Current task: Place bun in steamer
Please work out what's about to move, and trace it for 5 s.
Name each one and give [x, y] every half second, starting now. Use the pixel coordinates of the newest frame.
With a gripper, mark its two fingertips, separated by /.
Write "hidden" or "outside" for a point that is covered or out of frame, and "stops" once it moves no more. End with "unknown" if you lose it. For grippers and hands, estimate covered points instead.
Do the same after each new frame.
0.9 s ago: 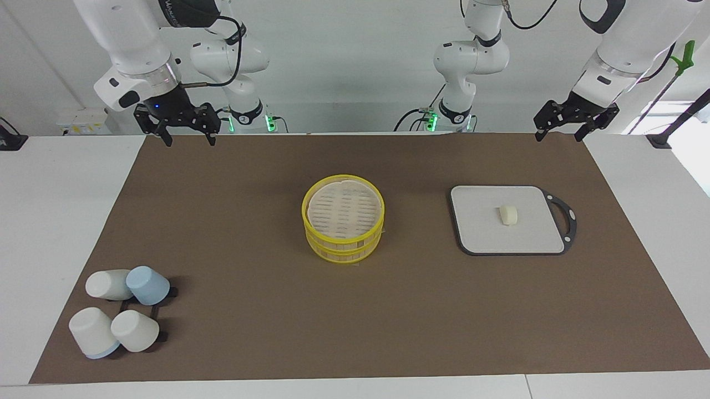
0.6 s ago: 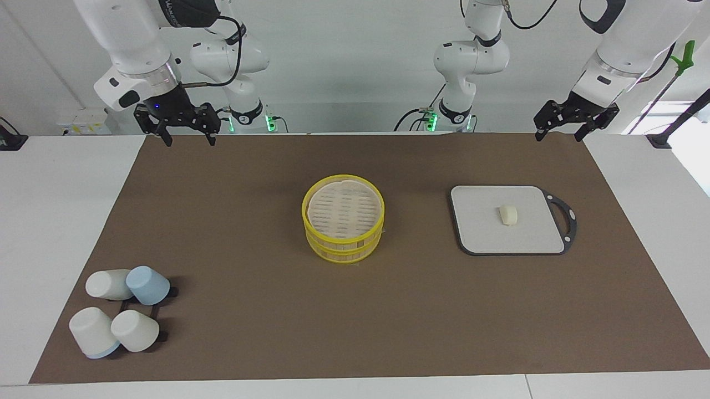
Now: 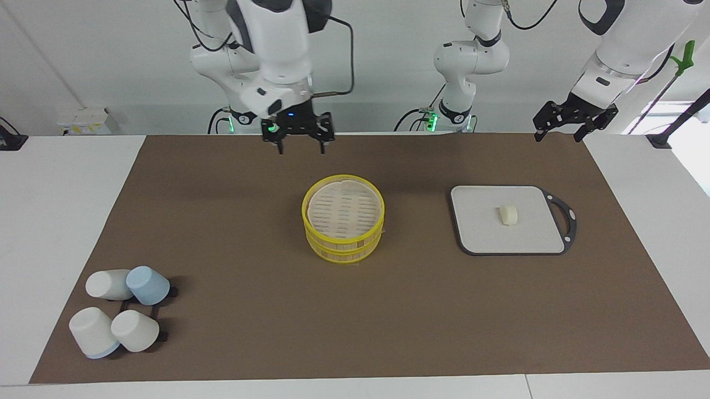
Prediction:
yellow-rimmed steamer lid: [343, 211] [343, 211] [343, 211] [316, 198] [226, 178] [158, 178] [164, 178] [175, 182] [295, 190] [334, 208] [342, 211]
small white bun: [508, 215] [508, 215] [508, 215] [508, 215] [510, 210] [392, 212] [365, 222] [351, 227] [351, 227] hidden hidden
robot's left gripper: [536, 145]/[572, 145] [502, 189]/[533, 191] [493, 211]/[521, 213] [501, 214]/[509, 215] [490, 205]/[496, 204] [379, 210]/[385, 210] [343, 227]/[351, 226] [345, 223]/[374, 218] [451, 186]/[482, 179] [516, 161]/[551, 160] [520, 154]/[556, 153]
robot's right gripper: [327, 162]/[363, 163] [366, 201]/[398, 200] [372, 201]/[391, 200] [357, 193]/[360, 193] [245, 164]/[249, 163] [207, 166]/[211, 165] [215, 165]/[219, 164] [223, 168]/[227, 167] [349, 181]/[352, 180] [371, 206]/[374, 205] [379, 206]/[382, 205]

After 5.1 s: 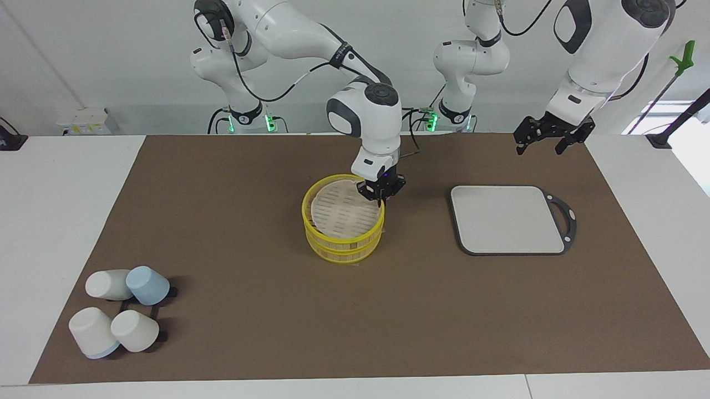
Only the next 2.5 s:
robot's left gripper: [521, 152]/[558, 152] [535, 148]/[572, 147] stops
robot's right gripper: [380, 206]/[383, 206] [380, 209]/[385, 207] [350, 200]/[380, 198] [243, 165]/[282, 167] [212, 140]/[251, 141] [191, 145]/[230, 148]

